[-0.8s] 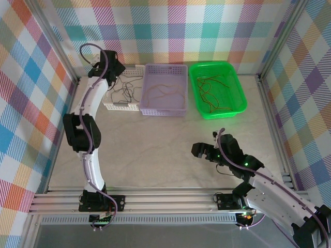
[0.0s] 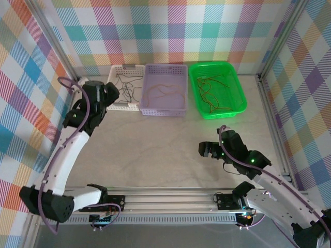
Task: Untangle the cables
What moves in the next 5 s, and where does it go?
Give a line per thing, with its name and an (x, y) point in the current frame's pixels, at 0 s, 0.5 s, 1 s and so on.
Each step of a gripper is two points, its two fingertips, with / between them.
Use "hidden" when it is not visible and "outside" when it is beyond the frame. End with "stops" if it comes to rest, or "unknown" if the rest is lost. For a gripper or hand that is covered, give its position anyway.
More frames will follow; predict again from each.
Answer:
robot's left gripper: (93, 101)/(110, 88) (97, 121)/(116, 112) (101, 122)/(120, 114) (101, 122)/(121, 115) (102, 122)/(122, 116) (102, 122)/(122, 116) (103, 122)/(123, 116) (104, 122)/(125, 117) (106, 123)/(126, 118) (104, 126)/(124, 121) (100, 128)/(119, 125)
robot's right gripper: (202, 146)/(220, 146) (205, 139)/(224, 135) (206, 135)/(225, 127) (217, 123)/(236, 119) (213, 125)/(231, 121) (216, 121)/(233, 120) (218, 119)/(235, 118) stops

